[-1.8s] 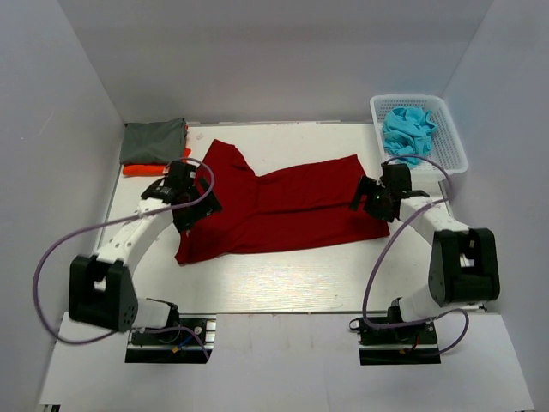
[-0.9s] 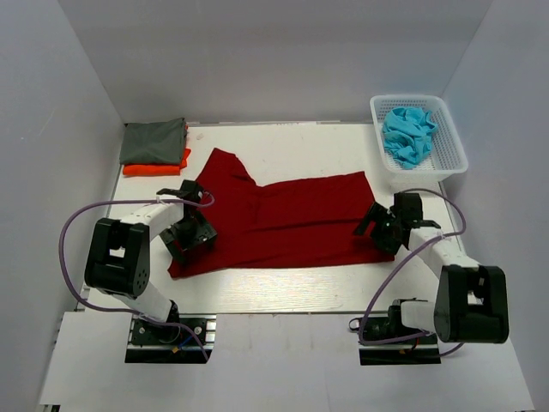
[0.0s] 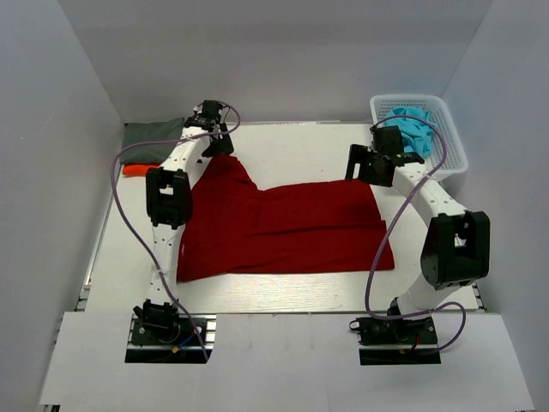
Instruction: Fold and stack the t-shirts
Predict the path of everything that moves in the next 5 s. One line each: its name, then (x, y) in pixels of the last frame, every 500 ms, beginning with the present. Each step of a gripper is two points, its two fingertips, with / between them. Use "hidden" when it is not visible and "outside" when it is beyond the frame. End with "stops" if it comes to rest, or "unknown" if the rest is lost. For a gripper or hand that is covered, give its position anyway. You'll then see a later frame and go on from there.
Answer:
dark red t-shirt: (275, 226) (275, 226) (275, 226) (275, 226) (275, 226) (275, 227) (278, 230) (282, 238) stops
robot's left gripper: (202, 161)/(225, 154) (210, 151)/(228, 146) (219, 154)/(219, 154) (219, 154)/(219, 154) (220, 153)/(220, 153) (219, 157)/(219, 157) (200, 180)/(200, 180) (188, 236)/(188, 236) (176, 273)/(196, 250) (190, 242)/(212, 224) (190, 243)/(213, 228)
robot's right gripper: (347, 178)/(372, 182) (345, 173)/(370, 178) (346, 171)/(371, 176) (345, 167)/(364, 175) (351, 178)/(364, 184) (358, 182)/(358, 182) (362, 184)/(362, 184) (369, 190)/(369, 190) (369, 210)/(386, 216) (341, 195)/(367, 199) (308, 199)/(332, 195)

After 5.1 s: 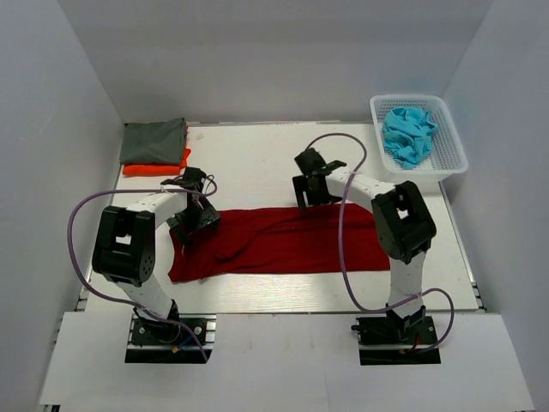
dark red t-shirt: (281, 241) (280, 243) (275, 242) (274, 231) (303, 225) (319, 221) (319, 221) (319, 221) (298, 196) (293, 193) (293, 193)
robot's left gripper: (190, 243)/(213, 228) (189, 241)/(212, 227) (184, 239)/(206, 225) (192, 209)/(214, 197) (271, 142)/(290, 141) (286, 131)/(305, 132) (289, 134)/(309, 135) (290, 170)/(310, 170) (272, 148)/(290, 147) (265, 124)/(286, 123) (252, 243)/(275, 237)
robot's right gripper: (307, 207)/(331, 202) (329, 216)/(354, 211) (386, 229)/(412, 231) (343, 206)/(369, 206) (318, 238)/(340, 232) (320, 236)/(343, 232) (327, 234)/(351, 232) (338, 231)/(364, 233) (337, 209)/(363, 216) (332, 210)/(357, 217) (332, 235)/(357, 240)

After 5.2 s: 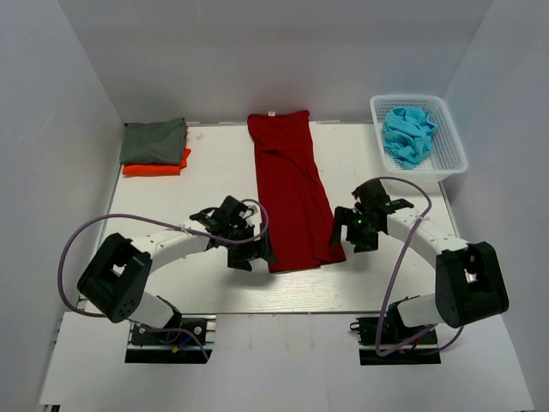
dark red t-shirt: (293, 193) (293, 193) (294, 195) (293, 185) (291, 173) (290, 166) (289, 164) (289, 164) (289, 164) (289, 164) (291, 174)
robot's left gripper: (253, 268)/(276, 262) (270, 271)/(282, 269) (275, 267)/(275, 267) (282, 248)/(282, 248) (275, 198)/(275, 198) (265, 172)/(265, 172) (263, 168)/(263, 168) (242, 140)/(262, 131) (246, 209)/(267, 202) (261, 208)/(269, 205) (268, 216)/(268, 216)
robot's right gripper: (329, 245)/(353, 250) (336, 254)/(345, 256) (339, 258)/(339, 258) (338, 240)/(338, 240) (327, 190)/(327, 190) (318, 163)/(318, 163) (316, 156)/(316, 156) (308, 135)/(328, 141) (319, 195)/(339, 200) (320, 198)/(332, 202) (328, 212)/(328, 212)

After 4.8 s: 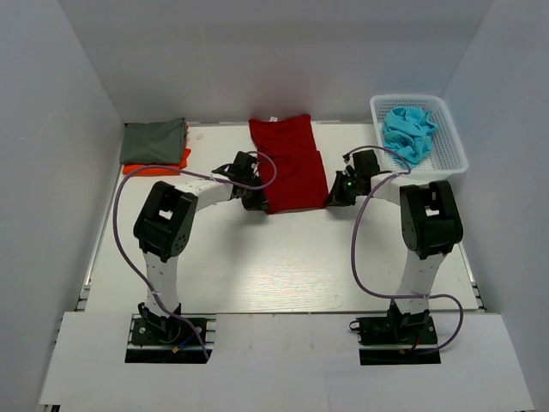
dark red t-shirt: (289, 165) (294, 189) (295, 193) (290, 186) (285, 183) (283, 181) (283, 181) (283, 181) (283, 181) (280, 189) (279, 193)
robot's left gripper: (269, 209)/(269, 209) (268, 234)/(268, 234) (267, 202)/(267, 202) (252, 174)/(252, 174) (249, 164)/(249, 164) (235, 159)/(254, 146) (233, 180)/(254, 170) (231, 189)/(253, 179) (231, 192)/(252, 181) stops
robot's right gripper: (325, 204)/(325, 204) (337, 223)/(337, 223) (339, 187)/(339, 187) (328, 158)/(328, 158) (318, 151)/(318, 151) (300, 132)/(313, 141) (308, 146)/(326, 146) (301, 167)/(316, 166) (306, 168)/(306, 168) (297, 169)/(297, 169) (302, 179)/(319, 185)

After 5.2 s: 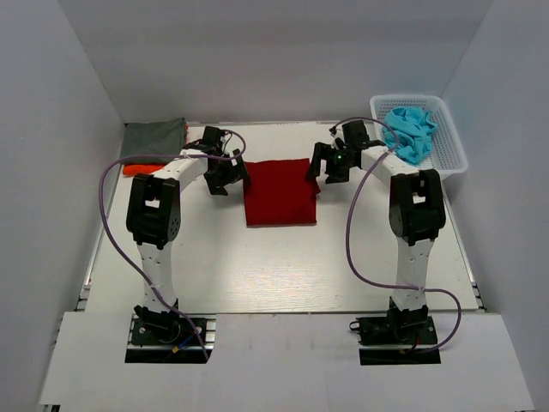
dark red t-shirt: (280, 193) (278, 193) (277, 195) (283, 197) (285, 197) (287, 197) (283, 197) (255, 185) (200, 149) (178, 130) (171, 131)
robot's left gripper: (229, 194)/(250, 183) (227, 195)/(249, 185) (226, 198)/(248, 187) (227, 198)/(248, 188) (234, 188)/(256, 181) (245, 193)/(268, 190) (264, 192)/(264, 192) (233, 173)/(234, 174) (183, 127)/(184, 127) (160, 107)/(161, 108) (158, 93)/(159, 93)
robot's right gripper: (306, 178)/(324, 181) (296, 183)/(302, 184) (298, 183)/(298, 183) (310, 199)/(310, 199) (307, 184)/(325, 190) (320, 166)/(340, 171) (328, 180)/(350, 185) (338, 181)/(361, 186) (339, 181)/(363, 186) (337, 171)/(360, 175) (335, 165)/(357, 169)

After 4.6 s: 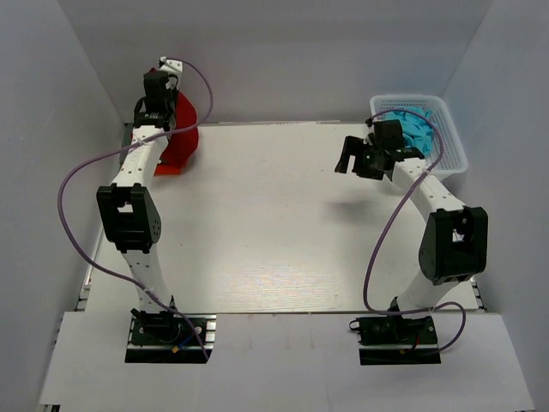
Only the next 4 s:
dark red t-shirt: (174, 127) (170, 131) (165, 135) (158, 137) (155, 141) stops
robot's left gripper: (160, 102)/(161, 102) (156, 95)/(157, 95) (136, 115)/(136, 115) (108, 124)/(132, 120) (123, 122)/(148, 115) (159, 112)/(177, 104) (179, 138)/(193, 128) (160, 123)/(180, 112) (159, 179)/(185, 166)
robot's right gripper: (337, 170)/(360, 174) (334, 163)/(357, 168) (335, 159)/(358, 164) (333, 162)/(355, 168) (333, 163)/(356, 170) (334, 166)/(356, 171) (331, 172)/(353, 178) (336, 154)/(359, 159) (349, 175)/(374, 179)

